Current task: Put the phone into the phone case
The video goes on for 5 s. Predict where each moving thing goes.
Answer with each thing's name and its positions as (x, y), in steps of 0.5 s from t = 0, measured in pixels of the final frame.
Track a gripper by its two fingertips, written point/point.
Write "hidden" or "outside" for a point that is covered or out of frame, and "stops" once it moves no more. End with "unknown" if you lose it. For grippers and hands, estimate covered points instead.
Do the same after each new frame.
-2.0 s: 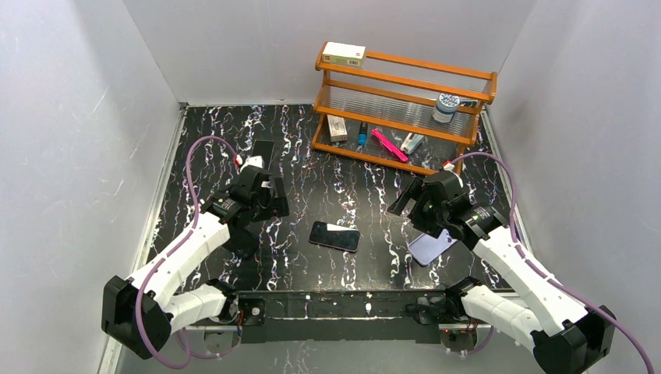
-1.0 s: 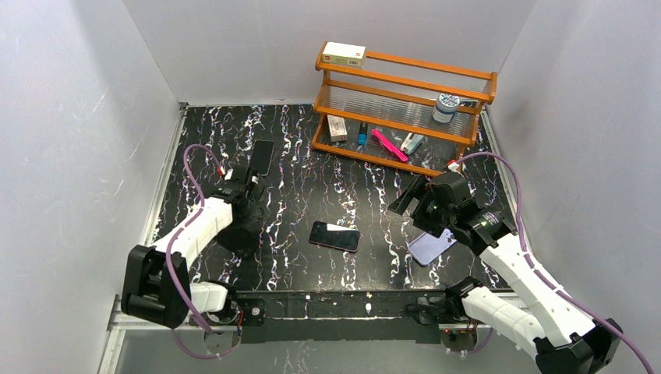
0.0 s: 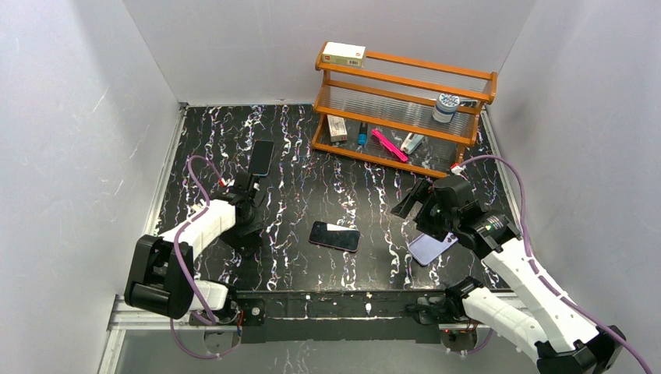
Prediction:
purple-edged phone: (335, 237) (335, 237) (335, 237) (335, 237) (335, 237) (335, 237) (334, 243) (339, 256) stops
black phone case: (239, 237) (250, 229) (260, 221) stops
robot's left gripper: (256, 232)/(259, 230) (267, 231)/(267, 231) (276, 217)/(276, 217) (278, 213)/(281, 200) (296, 196)/(306, 187) (323, 220)/(332, 217) (319, 234)/(328, 231) (329, 255)/(334, 253) (335, 255)/(338, 253) stops
robot's right gripper: (393, 210)/(417, 226) (394, 215)/(419, 231) (396, 214)/(420, 231) (391, 215)/(414, 231) (371, 226)/(387, 241) (349, 242)/(363, 255) (343, 246)/(358, 259) (346, 246)/(359, 258) (349, 245)/(362, 256) (344, 248)/(358, 258) (345, 248)/(356, 256)

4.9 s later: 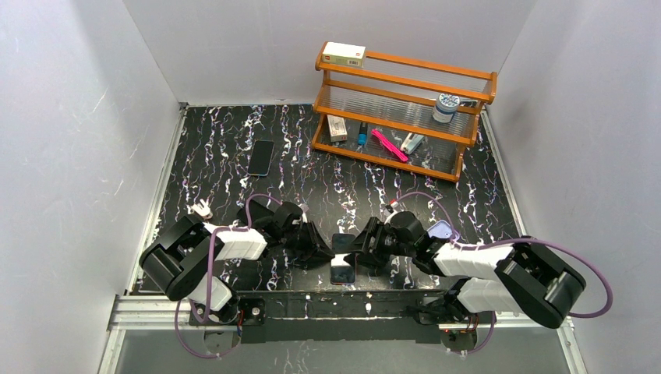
purple-edged phone: (343, 258) (343, 256) (344, 256) (344, 256) (350, 255) (356, 253) (359, 251) (362, 248) (364, 246) (363, 246) (359, 245)
black phone case: (262, 219) (262, 219) (262, 219) (262, 219) (262, 219) (262, 219) (261, 224) (276, 242) (297, 243) (304, 238) (312, 244)
robot's left gripper: (334, 258)/(336, 256) (335, 257)/(336, 256) (337, 256)/(338, 255) (337, 256)/(338, 255) (328, 233)/(340, 229) (278, 226)/(289, 225) (283, 232)/(287, 232) (309, 241)/(309, 241) (327, 212)/(335, 203) (288, 218)/(304, 212) (295, 246)/(305, 241)
robot's right gripper: (344, 248)/(356, 257) (344, 241)/(352, 248) (348, 249)/(351, 252) (351, 254)/(352, 255) (358, 251)/(358, 251) (365, 250)/(365, 250) (366, 248)/(367, 249) (370, 246)/(370, 247) (373, 244)/(373, 244) (372, 245)/(372, 245) (367, 246)/(367, 246)

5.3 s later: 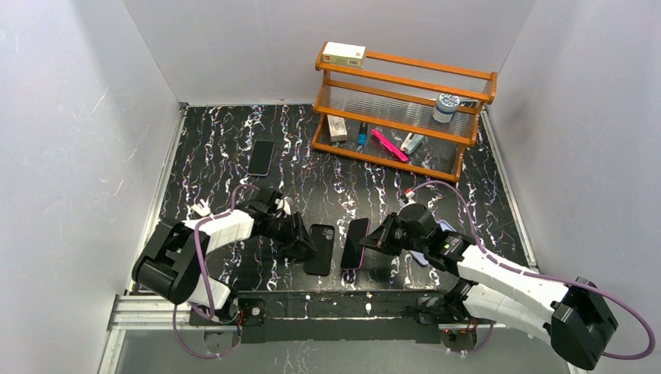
purple-edged phone: (355, 244) (343, 243) (331, 245) stops
robot's left gripper: (308, 257)/(317, 250) (309, 240)/(317, 233) (307, 238)/(314, 231) (309, 244)/(314, 239) (313, 250)/(317, 246) (316, 250)/(320, 247) stops
robot's right gripper: (362, 242)/(362, 242) (350, 240)/(350, 240) (338, 242)/(338, 242) (334, 244)/(335, 244) (333, 244)/(333, 244) (332, 244)/(332, 245) (337, 243)/(344, 245) (342, 244)/(347, 245) (339, 246)/(340, 247) stops

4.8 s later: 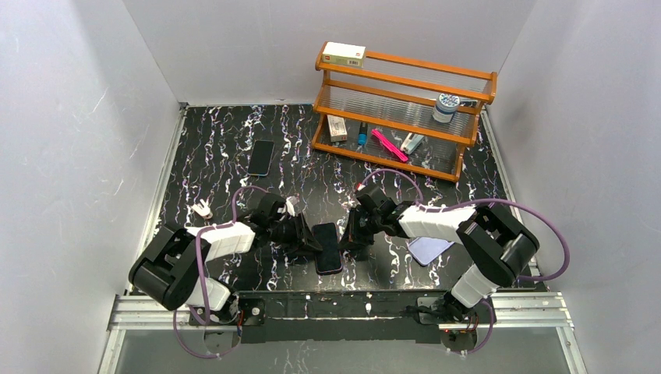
purple-edged phone: (327, 248) (327, 248) (327, 248) (327, 248) (324, 248) (323, 248) (324, 248) (324, 237) (337, 214) (340, 208) (335, 210)
black phone case: (327, 249) (327, 249) (327, 249) (327, 249) (324, 248) (324, 249) (325, 249) (324, 238) (337, 214) (340, 208) (335, 210)
robot's left gripper: (318, 253)/(323, 250) (315, 252)/(320, 249) (317, 249)/(321, 247) (317, 251)/(319, 250) (316, 252)/(318, 250) (316, 251)/(319, 249) (316, 251)/(319, 249) (312, 248)/(323, 242) (319, 216)/(330, 207) (329, 210)/(331, 205) (330, 213)/(331, 209)
robot's right gripper: (339, 247)/(340, 247) (331, 241)/(344, 244) (326, 242)/(342, 246) (326, 238)/(338, 246) (322, 235)/(331, 245) (325, 241)/(328, 245) (327, 243)/(330, 246) (329, 241)/(330, 241) (344, 213)/(344, 213) (349, 208)/(349, 209) (343, 210)/(343, 211)

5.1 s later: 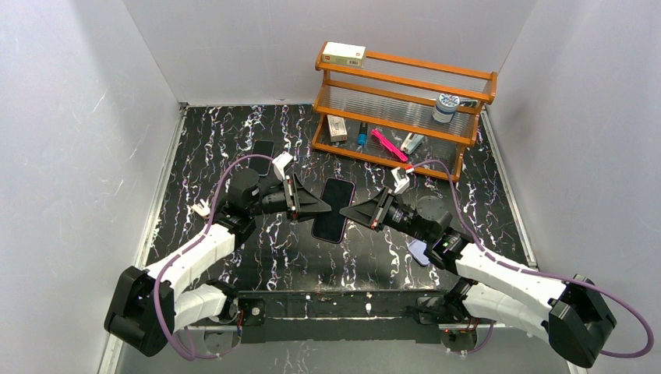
purple-edged phone: (334, 211) (333, 206) (333, 205) (331, 209) (330, 215) (333, 221) (334, 221) (334, 219) (335, 220) (334, 220) (334, 227)
black phone case: (334, 211) (333, 206) (333, 205) (331, 209) (330, 215) (333, 221) (334, 221) (334, 219) (335, 220) (334, 220) (334, 227)
robot's right gripper: (342, 211)/(342, 211) (339, 210)/(342, 214) (336, 223)/(338, 226) (335, 230)/(336, 231) (338, 210)/(345, 219) (345, 197)/(349, 202) (346, 198)/(348, 200) (347, 196)/(348, 197) (349, 195)/(350, 195) (348, 195)/(348, 196) (347, 208)/(347, 209)

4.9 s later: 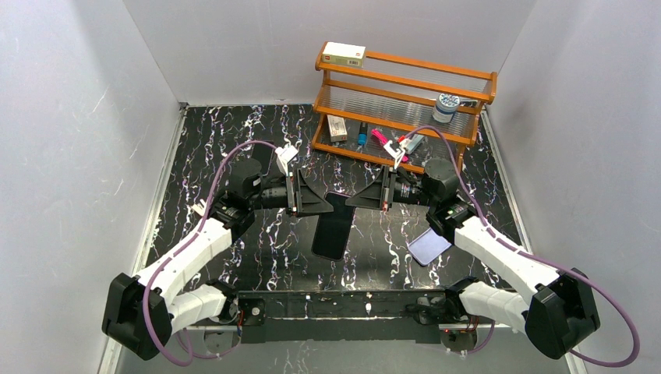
purple-edged phone: (334, 225) (336, 236) (334, 240) (336, 234) (341, 231) (348, 216) stops
black phone case: (334, 225) (336, 236) (334, 240) (336, 234) (341, 231) (348, 216) stops
robot's left gripper: (329, 211)/(332, 209) (330, 204)/(333, 202) (329, 206)/(330, 206) (314, 208)/(327, 207) (284, 206)/(309, 210) (280, 213)/(305, 216) (278, 211)/(303, 214) (275, 210)/(302, 213) (275, 212)/(301, 214) (268, 199)/(297, 196) (276, 189)/(303, 186)
robot's right gripper: (347, 202)/(347, 202) (347, 210)/(347, 210) (346, 212)/(346, 213) (348, 210)/(349, 211) (351, 204)/(352, 204) (353, 192)/(360, 194) (363, 188)/(370, 190) (351, 218)/(353, 219) (349, 234)/(350, 234) (347, 218)/(361, 223) (389, 215)/(409, 236)

